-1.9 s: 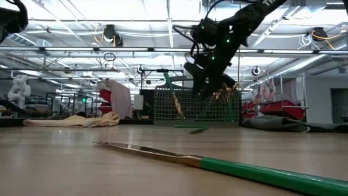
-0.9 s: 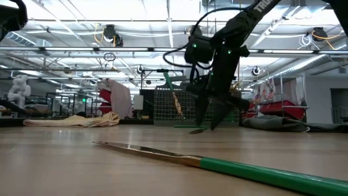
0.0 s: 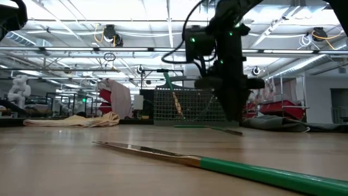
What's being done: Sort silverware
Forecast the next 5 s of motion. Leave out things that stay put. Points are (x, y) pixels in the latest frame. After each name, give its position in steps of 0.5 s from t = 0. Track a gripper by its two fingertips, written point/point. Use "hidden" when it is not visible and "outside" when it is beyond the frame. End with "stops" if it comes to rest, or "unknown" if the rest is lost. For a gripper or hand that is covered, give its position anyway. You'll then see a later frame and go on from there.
gold knife with green handle: (221, 130) (221, 130) (221, 130) (218, 128) (215, 125) (188, 129) (188, 129) (188, 129) (188, 129) (187, 129) (179, 129)
robot's right gripper: (232, 122)/(236, 121) (218, 120)/(226, 119) (224, 143)/(231, 142) (219, 134)/(219, 134) (206, 123)/(206, 123) (175, 100)/(175, 100) (175, 107)/(181, 108) (169, 116)/(175, 116) (176, 134)/(181, 132) (179, 139)/(179, 139) (163, 125)/(163, 125)

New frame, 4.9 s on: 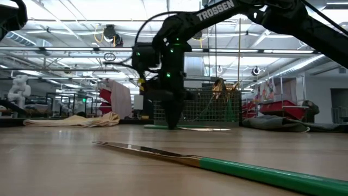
gold knife with green handle: (184, 128) (159, 130) (159, 130) (159, 130) (160, 130) (163, 124) (163, 126) (162, 129) (162, 129) (162, 129) (144, 123)
robot's right gripper: (170, 129)/(170, 129) (157, 116)/(157, 116) (150, 117)/(149, 114) (154, 129)/(151, 127) (167, 145)/(166, 145) (162, 132)/(162, 132) (149, 117)/(149, 117) (154, 125)/(151, 123) (166, 147)/(165, 146) (156, 144)/(156, 144) (139, 123)/(139, 123)

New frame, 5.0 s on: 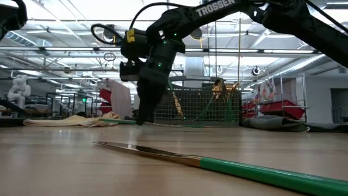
gold knife with green handle: (144, 123) (135, 111) (138, 71) (153, 59) (149, 76) (135, 94) (121, 112) (113, 122) stops
robot's left gripper: outside outside outside outside outside outside (98, 10)/(98, 10) (123, 50)/(126, 51) (110, 102)/(112, 103) (107, 115)/(108, 117) (103, 128)/(104, 130)
robot's right gripper: (139, 123)/(139, 123) (121, 105)/(121, 105) (128, 57)/(128, 57) (152, 50)/(152, 50) (157, 68)/(157, 68) (169, 67)/(169, 68) (193, 81)/(193, 83) (205, 79)/(202, 81) (211, 77)/(206, 80) (212, 76)/(208, 79) (210, 74)/(206, 77)

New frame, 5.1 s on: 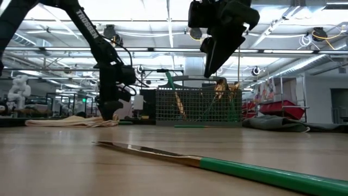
gold knife with green handle: (113, 122) (113, 118) (124, 96) (145, 45) (169, 27) (174, 49) (179, 70) (182, 82) (183, 91) stops
robot's left gripper: (102, 130)/(104, 131) (109, 117)/(109, 117) (124, 99)/(125, 99) (149, 43)/(150, 42) (169, 24)/(170, 23) (178, 48)/(179, 47) (181, 67)/(182, 67) (182, 69)/(187, 68) (195, 46)/(199, 44) (187, 86)/(187, 86) (185, 103)/(185, 103)
robot's right gripper: (210, 73)/(206, 76) (210, 66)/(205, 71) (212, 67)/(208, 72) (228, 88)/(222, 92) (243, 88)/(234, 95) (238, 69)/(230, 82) (237, 66)/(228, 80) (248, 63)/(237, 78) (257, 63)/(245, 80) (261, 62)/(248, 79) (268, 61)/(253, 79)

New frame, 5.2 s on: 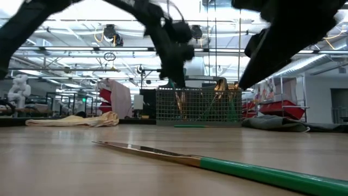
gold knife with green handle: (184, 93) (184, 93) (184, 93) (184, 93) (184, 93) (182, 93) (177, 94) stops
robot's left gripper: (183, 87)/(183, 87) outside outside outside outside outside outside outside (100, 6)/(100, 6) (97, 16)/(97, 17) (98, 16)/(98, 16)
robot's right gripper: (250, 77)/(242, 87) (213, 101)/(214, 101) (212, 108)/(212, 108) (219, 115)/(219, 115) (223, 123)/(223, 123) (201, 117)/(201, 117) (198, 120)/(198, 120) (191, 109)/(191, 109) (190, 113)/(190, 113) (196, 112)/(196, 112) (200, 120)/(200, 120)

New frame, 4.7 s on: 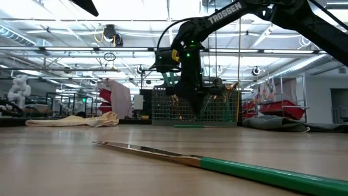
gold knife with green handle: (202, 126) (202, 126) (202, 126) (215, 128) (220, 129) (221, 130) (221, 130) (219, 129) (214, 127) (205, 117) (183, 89)
robot's right gripper: (197, 115)/(197, 115) (201, 123)/(201, 123) (200, 126)/(200, 126) (213, 129)/(213, 129) (192, 98)/(192, 98) (210, 99)/(213, 100) (206, 123)/(211, 124) (206, 130)/(211, 131) (209, 137)/(209, 137) (202, 126)/(202, 126) (169, 80)/(169, 80)

